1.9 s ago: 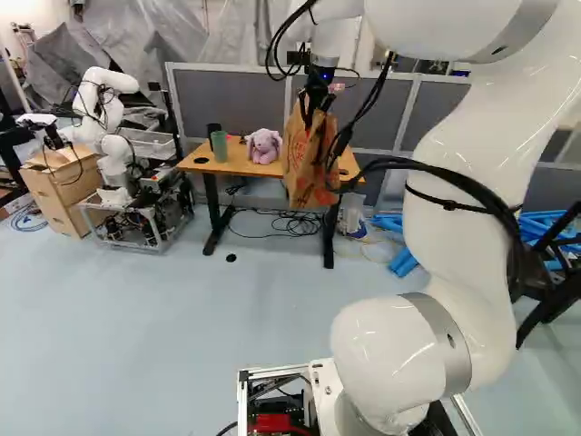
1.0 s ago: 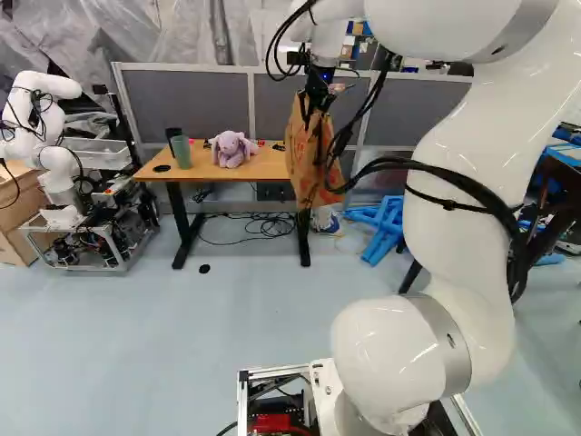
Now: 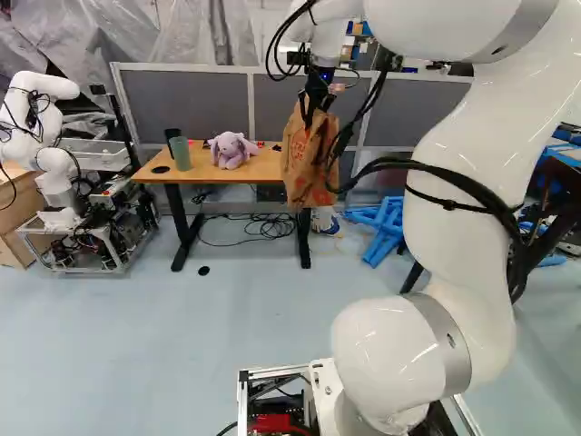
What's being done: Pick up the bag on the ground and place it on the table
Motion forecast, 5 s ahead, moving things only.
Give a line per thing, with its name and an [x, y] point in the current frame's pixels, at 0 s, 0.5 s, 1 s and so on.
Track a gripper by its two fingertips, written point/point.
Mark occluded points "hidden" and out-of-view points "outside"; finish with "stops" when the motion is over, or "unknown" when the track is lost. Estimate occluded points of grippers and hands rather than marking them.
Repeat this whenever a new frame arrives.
brown paper bag: [310, 156] [310, 156] [312, 156] [311, 156] [312, 156] [312, 156] [311, 156] [311, 156] [310, 156] [310, 161] [310, 169]

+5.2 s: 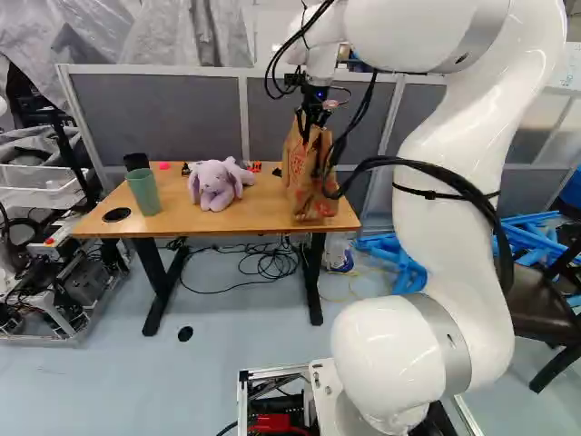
brown paper bag: [310, 173] [310, 178] [312, 178] [312, 177] [312, 177] [312, 177] [312, 177] [312, 175] [308, 169] [305, 162] [303, 156]
robot's right gripper: [307, 151]/[308, 151] [305, 158]/[306, 158] [298, 157]/[313, 157] [289, 146]/[324, 146] [290, 136]/[325, 136] [291, 126]/[327, 126] [291, 121]/[328, 121] stops

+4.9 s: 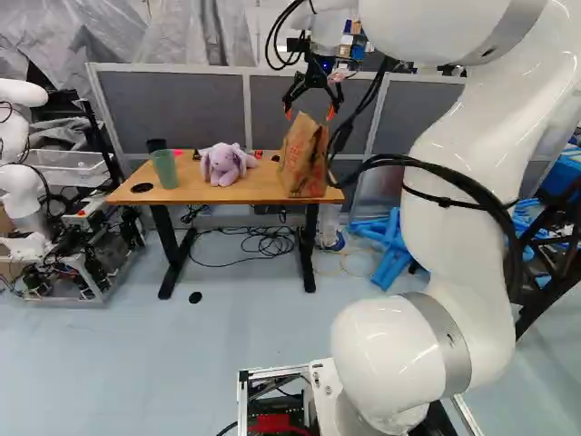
robot's right gripper: [291, 121]/[328, 121] [291, 121]/[328, 121] [291, 121]/[328, 121] [291, 122]/[327, 122] [291, 126]/[327, 126] [291, 132]/[326, 133] [291, 142]/[326, 142] [292, 154]/[327, 154] [294, 168]/[330, 167] [297, 179]/[333, 178] [299, 188]/[337, 187]

